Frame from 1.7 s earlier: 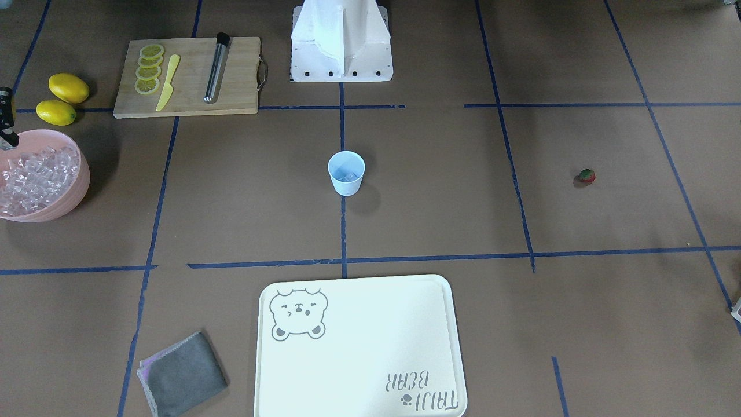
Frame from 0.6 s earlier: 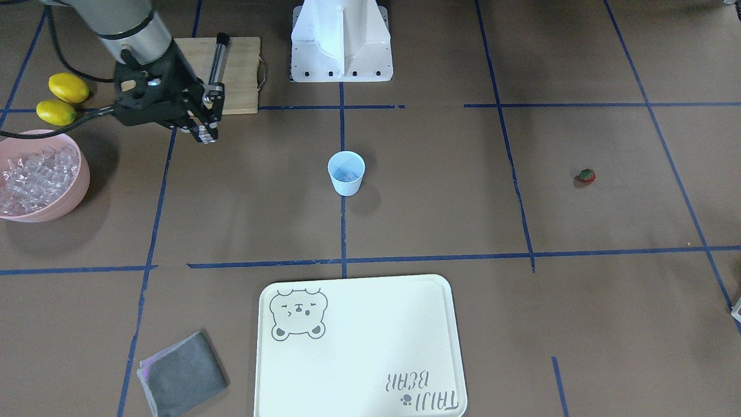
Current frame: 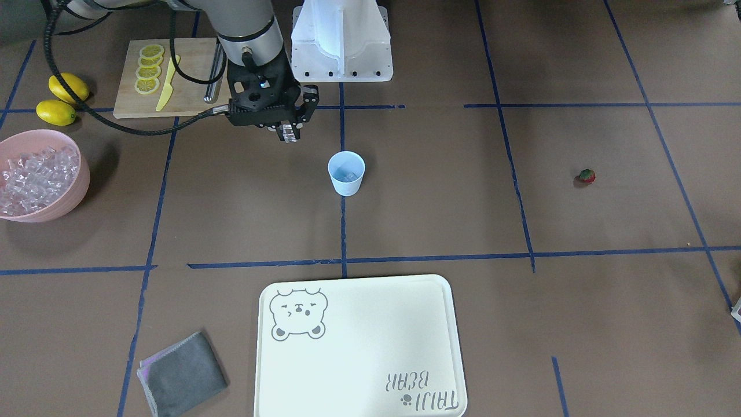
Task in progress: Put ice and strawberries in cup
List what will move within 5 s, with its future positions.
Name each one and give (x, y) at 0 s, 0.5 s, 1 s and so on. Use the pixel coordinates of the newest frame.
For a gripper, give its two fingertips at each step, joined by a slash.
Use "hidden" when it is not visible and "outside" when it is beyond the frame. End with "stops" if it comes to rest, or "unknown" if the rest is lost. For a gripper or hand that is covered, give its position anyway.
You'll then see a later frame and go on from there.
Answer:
clear ice cube: (288, 134) (310, 142) (332, 150) (346, 160) (350, 173) stops
left gripper: (281, 138)/(296, 137) (303, 146)/(318, 145) (325, 153)/(339, 153) (332, 157)/(355, 156) (321, 154)/(365, 153) (260, 174)/(308, 171) (186, 200)/(232, 196) outside outside outside outside

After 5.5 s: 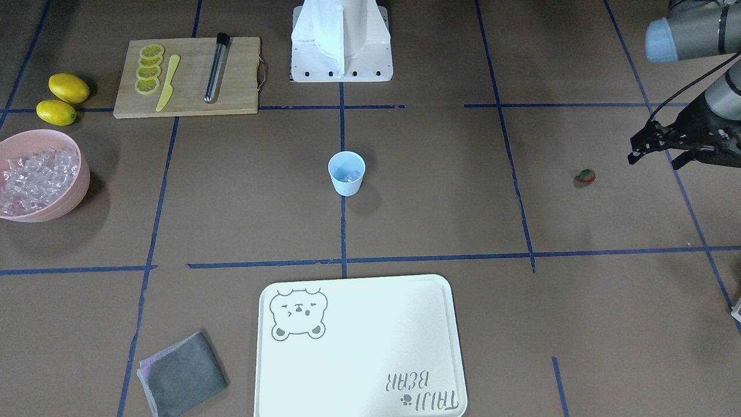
red strawberry: (586, 176) (586, 176) (586, 176) (586, 176) (587, 175) (587, 163) (584, 141) (582, 118) (514, 111) (415, 111) (384, 134)
right gripper: (631, 161)/(675, 167) (595, 175)/(637, 180) (584, 177)/(622, 181) (576, 177)/(610, 181) (578, 176)/(601, 178) (578, 164)/(595, 167) (575, 143)/(593, 145) (571, 122)/(591, 124) (503, 116)/(524, 117) (405, 117)/(426, 117) (373, 138)/(394, 138)

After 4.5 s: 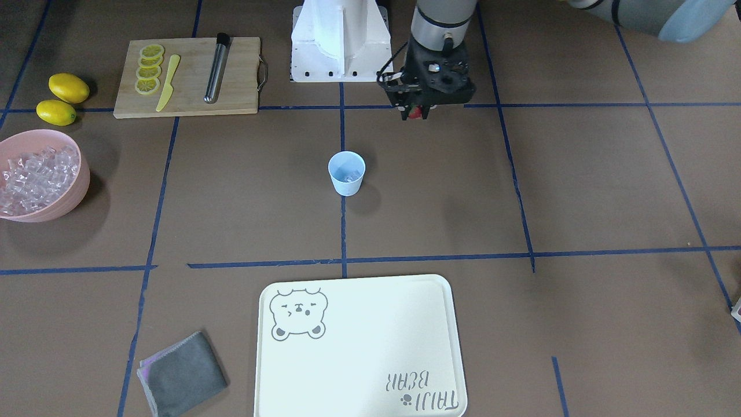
red strawberry: (415, 111) (384, 134) (353, 156) (345, 167) (345, 173) stops
right gripper: (404, 117)/(425, 117) (373, 139)/(394, 138) (342, 160)/(363, 159) (371, 154)/(401, 154) (419, 138)/(462, 140) (457, 125)/(509, 129) outside outside outside outside outside

